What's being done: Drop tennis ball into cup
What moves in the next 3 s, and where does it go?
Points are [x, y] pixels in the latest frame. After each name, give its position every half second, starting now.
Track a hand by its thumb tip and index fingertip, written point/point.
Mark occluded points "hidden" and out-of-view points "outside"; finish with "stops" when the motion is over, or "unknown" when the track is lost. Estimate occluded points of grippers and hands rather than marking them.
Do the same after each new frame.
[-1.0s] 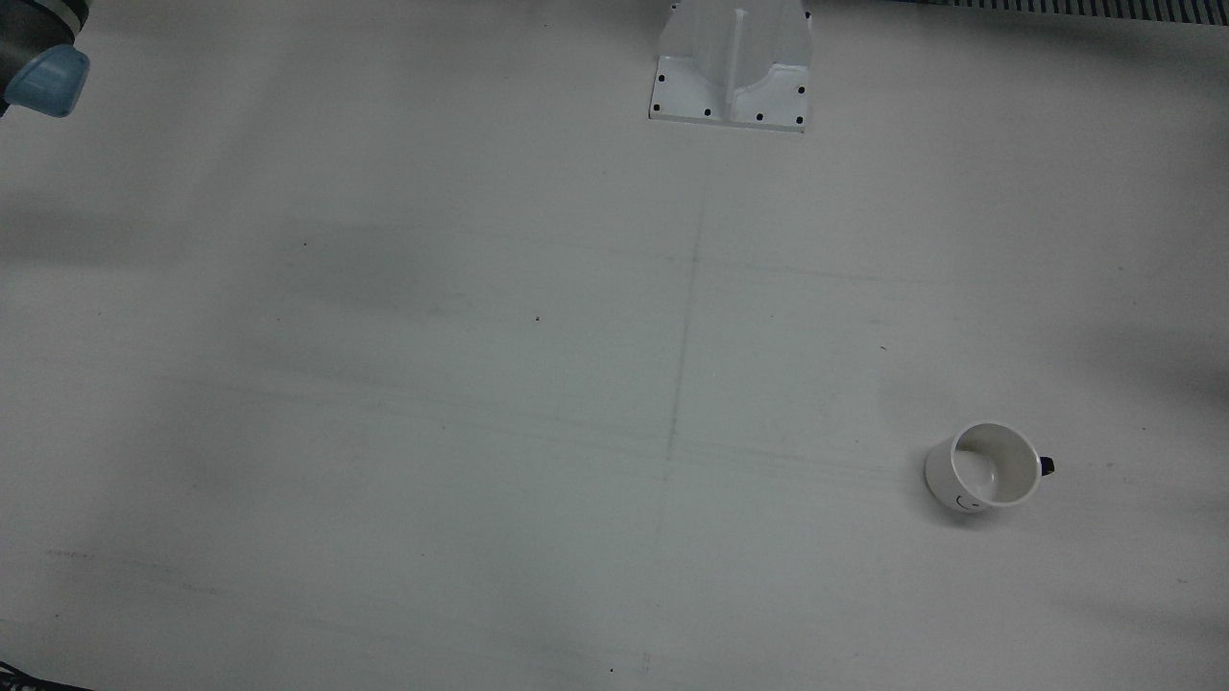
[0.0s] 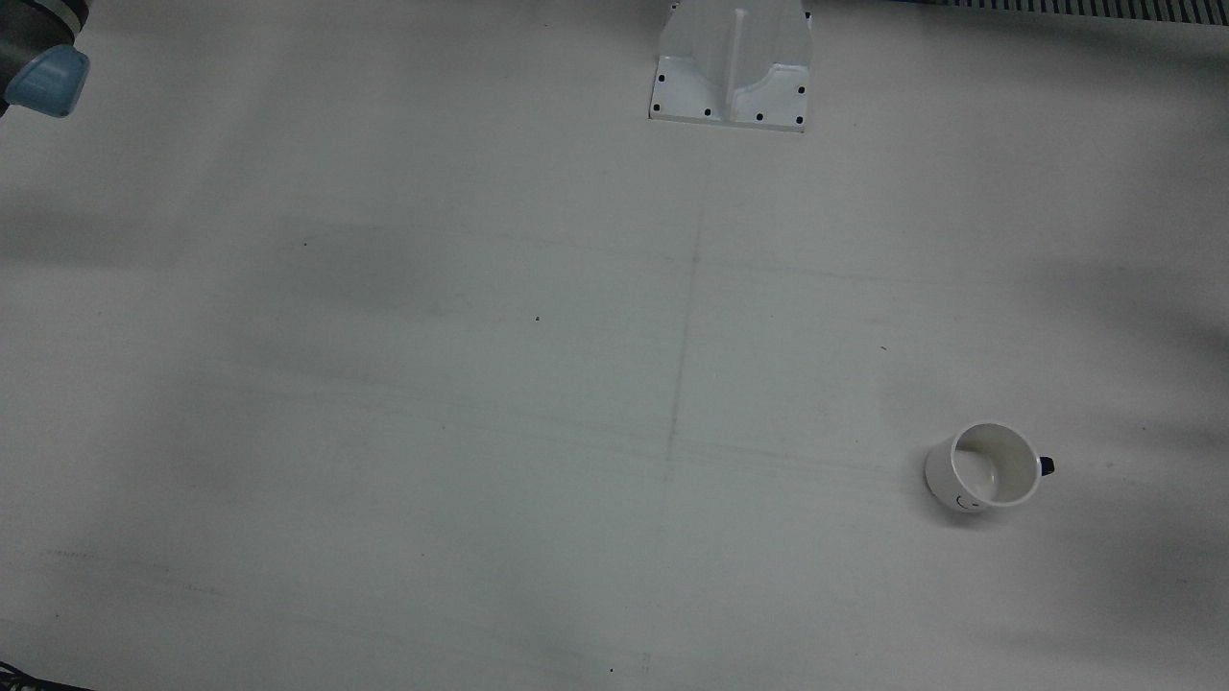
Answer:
yellow tennis ball: hidden hidden [1110, 438] [1075, 446] [1040, 454] [1004, 463] [987, 469]
white robot hand: outside outside [1064, 340]/[1022, 514] [1032, 346]/[992, 513] [1001, 353]/[963, 512] [970, 359]/[933, 511] outside

